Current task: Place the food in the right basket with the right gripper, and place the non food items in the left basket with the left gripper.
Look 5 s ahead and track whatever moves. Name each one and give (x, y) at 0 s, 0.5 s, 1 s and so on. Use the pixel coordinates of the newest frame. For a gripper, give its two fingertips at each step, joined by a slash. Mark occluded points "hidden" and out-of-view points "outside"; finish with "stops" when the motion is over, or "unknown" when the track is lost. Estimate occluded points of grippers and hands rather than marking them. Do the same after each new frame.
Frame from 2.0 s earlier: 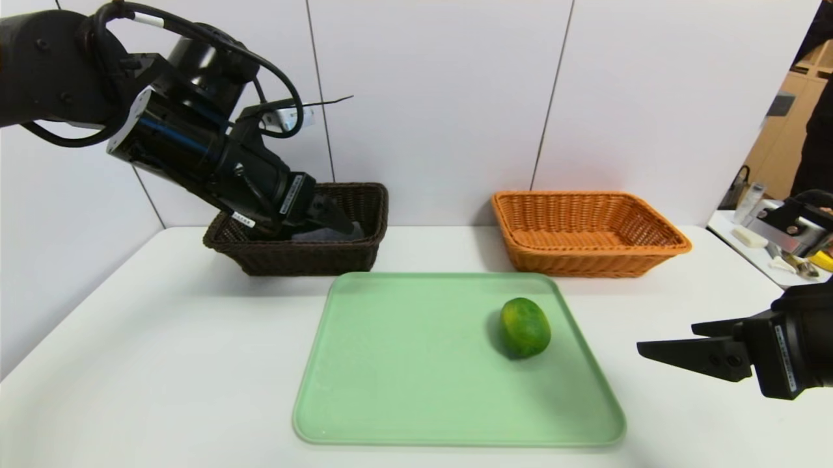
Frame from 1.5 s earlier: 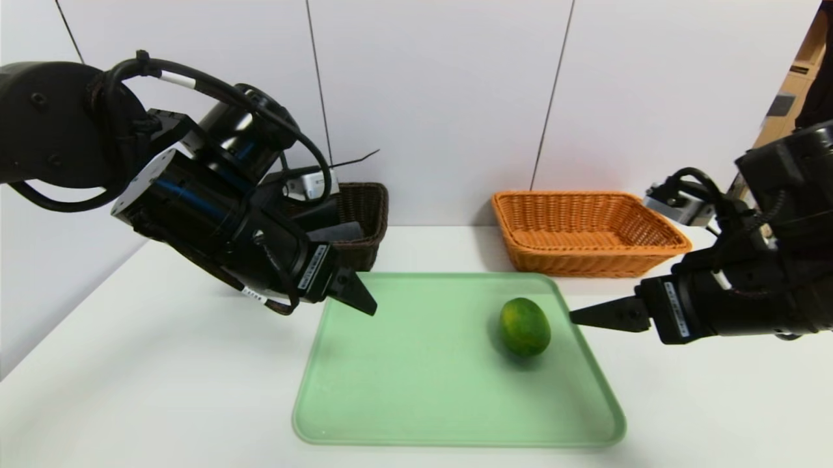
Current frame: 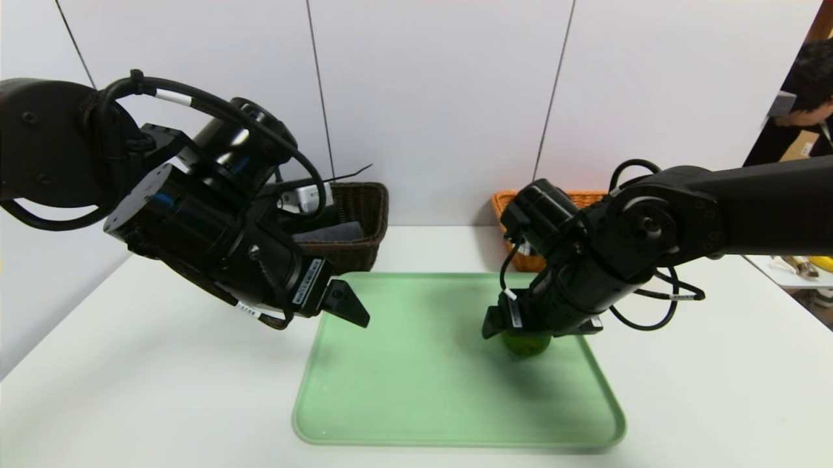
green mango: (525, 326) (522, 328) (533, 340) (546, 354) (532, 331) (524, 328) stops
robot's right gripper: (491, 337)/(555, 333) (499, 343)/(542, 340) (520, 329)/(522, 329) (527, 292)/(529, 292) (514, 291)/(544, 291) (503, 291)/(556, 292) (503, 297)/(564, 295) (520, 307)/(569, 277) (543, 320)/(558, 264) (554, 354)/(547, 289) (551, 356)/(534, 290)

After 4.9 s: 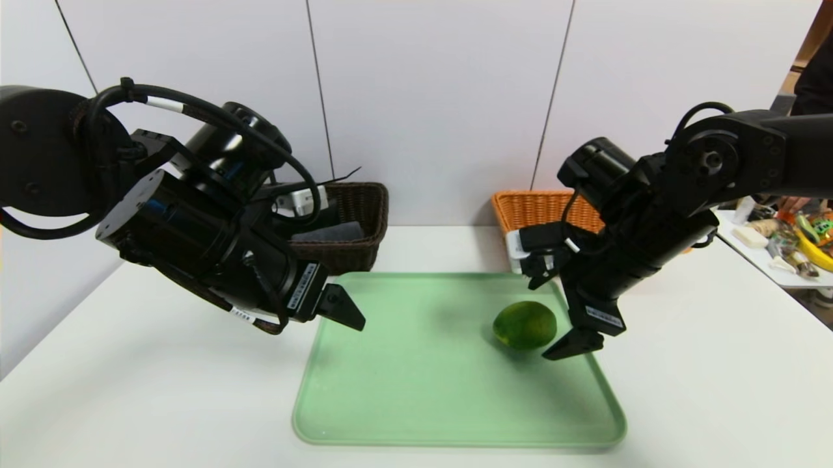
green mango: (525, 325) (525, 325) (525, 325) (525, 320) (526, 314) (527, 305) (532, 237) (564, 211) (573, 208) (577, 214) (579, 229)
robot's right gripper: (551, 356)/(535, 290) (546, 363)/(526, 299) (537, 369)/(519, 307) (532, 370)/(515, 311) (526, 357)/(516, 321) (528, 331)/(519, 293) (521, 258)/(530, 228) (547, 225)/(566, 208) (560, 217)/(588, 209) (557, 225)/(584, 219) (554, 228)/(589, 220)

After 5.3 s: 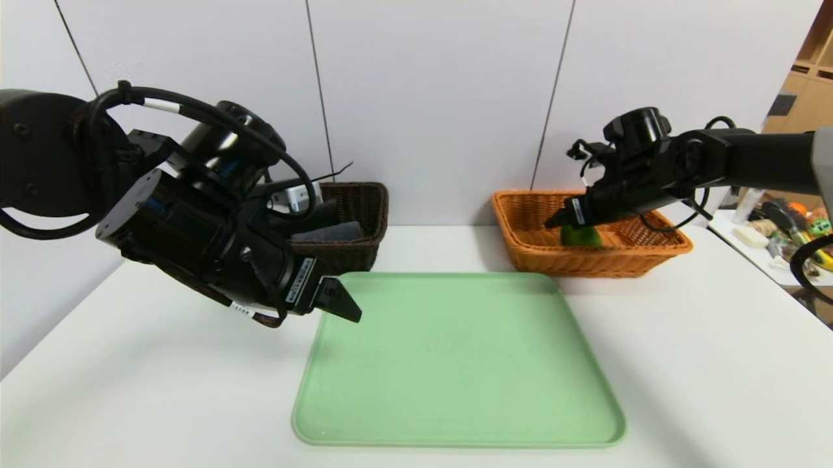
green mango: (581, 238) (573, 238) (566, 239) stops
robot's left gripper: (295, 304)/(356, 313) (260, 272)/(324, 278) (137, 277)/(210, 285) (3, 379)/(80, 395) outside outside outside outside outside outside outside
robot's right gripper: (554, 225)/(593, 216) (576, 208)/(625, 200) (651, 235)/(718, 227) outside outside outside outside outside outside outside outside

